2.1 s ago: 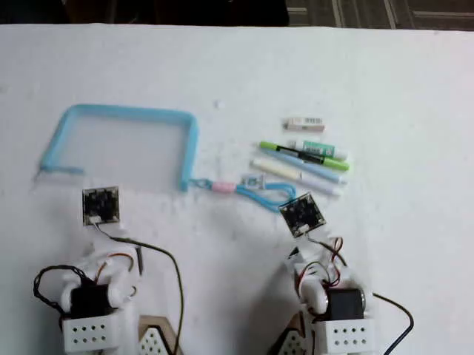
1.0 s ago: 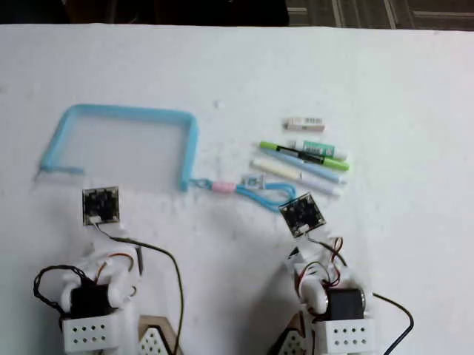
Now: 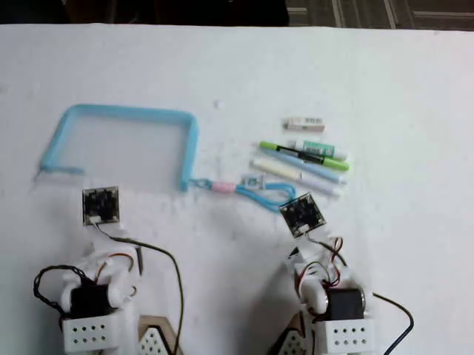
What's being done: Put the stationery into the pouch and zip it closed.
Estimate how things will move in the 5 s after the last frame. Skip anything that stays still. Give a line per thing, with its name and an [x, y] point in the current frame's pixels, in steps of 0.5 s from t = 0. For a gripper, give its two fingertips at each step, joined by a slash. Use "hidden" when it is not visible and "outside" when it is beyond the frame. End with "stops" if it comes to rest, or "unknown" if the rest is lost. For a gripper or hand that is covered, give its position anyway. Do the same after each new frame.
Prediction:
left gripper: [124, 244]/[117, 244] [124, 244]/[117, 244] [124, 244]/[117, 244] [125, 238]/[117, 238] [126, 231]/[118, 231] [107, 197]/[99, 198] [75, 166]/[69, 167] [83, 174]/[76, 175] [105, 177]/[83, 179] [108, 176]/[84, 180] [112, 170]/[82, 175]
right gripper: [293, 250]/[300, 247] [293, 250]/[300, 247] [293, 250]/[300, 247] [293, 249]/[300, 246] [293, 248]/[300, 245] [295, 230]/[302, 227] [274, 207]/[281, 203] [216, 191]/[218, 183] [196, 191]/[201, 172] [197, 185]/[201, 171] [191, 162]/[194, 155]

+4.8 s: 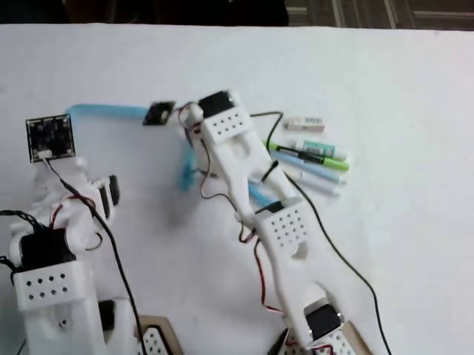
translucent pouch with blue zipper: [121, 147] [114, 134] [123, 132] [133, 130] [138, 137] [144, 143] [155, 145] [152, 152] [144, 156] stops
left gripper: [112, 176]/[84, 180] [112, 162]/[78, 169] [134, 151]/[82, 166] [160, 154]/[105, 148] [150, 155]/[117, 148] [130, 155]/[120, 154] [113, 158]/[106, 158] [104, 159]/[97, 159] [92, 160]/[84, 160] stops
right gripper: [201, 175]/[204, 167] [176, 144]/[178, 136] [162, 135]/[166, 128] [159, 135]/[163, 128] [167, 126]/[171, 119] [185, 112]/[189, 105] [228, 100]/[232, 94] [246, 119]/[251, 109] [273, 127]/[282, 106] [273, 140]/[282, 121] [273, 153]/[282, 135]

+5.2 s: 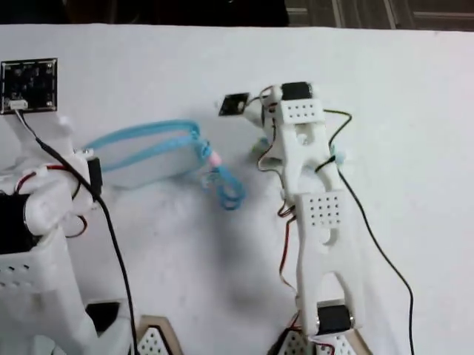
green and black pen: [303, 155] [295, 137] [287, 120] [269, 103] [223, 60] hidden hidden hidden hidden hidden hidden
cream and lavender pen: [296, 177] hidden hidden [258, 165] stops
right gripper: [273, 158]/[282, 141] [270, 135]/[278, 122] [268, 112]/[274, 104] [256, 90]/[263, 84] [214, 49]/[231, 45] [197, 44]/[222, 40] [188, 50]/[220, 45] [179, 56]/[217, 50] [226, 118]/[246, 101] [234, 161]/[246, 142] [234, 164]/[241, 152]

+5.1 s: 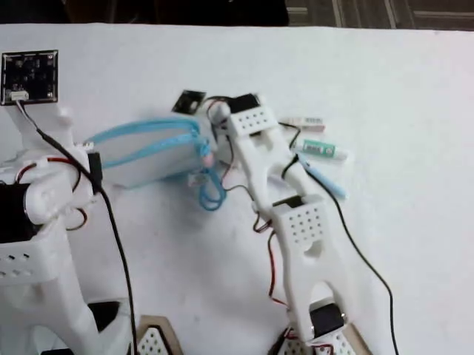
cream and lavender pen: [258, 165] [267, 138] [288, 63] [240, 77] [193, 90] [155, 101] hidden hidden hidden hidden hidden
light blue pen: [309, 169] [309, 169] [309, 169] [309, 169] [309, 169] [309, 169] [309, 169] [309, 169] [310, 170] [294, 154] [275, 134]
right gripper: [235, 163]/[240, 153] [242, 121]/[249, 113] [278, 33]/[297, 32] [228, 52]/[248, 48] [179, 71]/[199, 64] [144, 89]/[168, 80] [165, 103]/[211, 93] [268, 95]/[301, 88] [282, 153]/[302, 138] [272, 139]/[287, 127] [258, 113]/[271, 105]

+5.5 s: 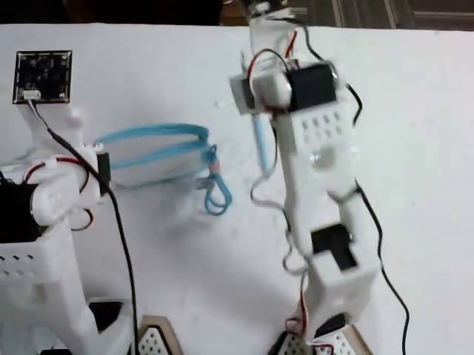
light blue pen: [255, 114] [210, 83] [189, 77] [228, 120] [204, 100] [164, 100] [162, 107] [160, 113] hidden hidden hidden
right gripper: [244, 87]/[255, 83] [201, 51]/[216, 51] [183, 41]/[202, 43] [225, 94]/[247, 90] [202, 84]/[223, 76] [151, 87]/[169, 80] [147, 93]/[165, 86] [160, 94]/[179, 89] [237, 82]/[266, 81] [309, 119]/[338, 121] [332, 140]/[351, 156]

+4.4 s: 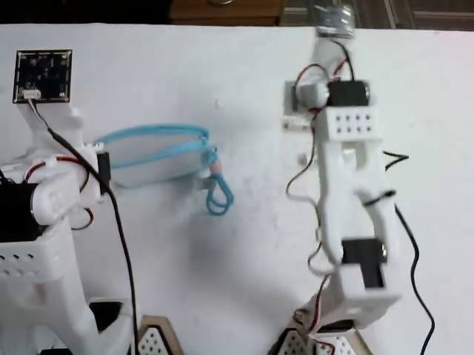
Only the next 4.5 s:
green and white glue stick: [328, 155] [328, 155] [328, 155] [319, 130] [308, 126] [284, 210] [227, 137] [164, 106] [158, 124] hidden
right gripper: [303, 115]/[335, 113] [331, 138]/[353, 155] [335, 146]/[346, 160] [325, 115]/[336, 126] [310, 107]/[322, 114] [275, 194]/[290, 190] [209, 125]/[235, 112] [145, 98]/[174, 82] [149, 108]/[182, 95] [214, 59]/[265, 59]

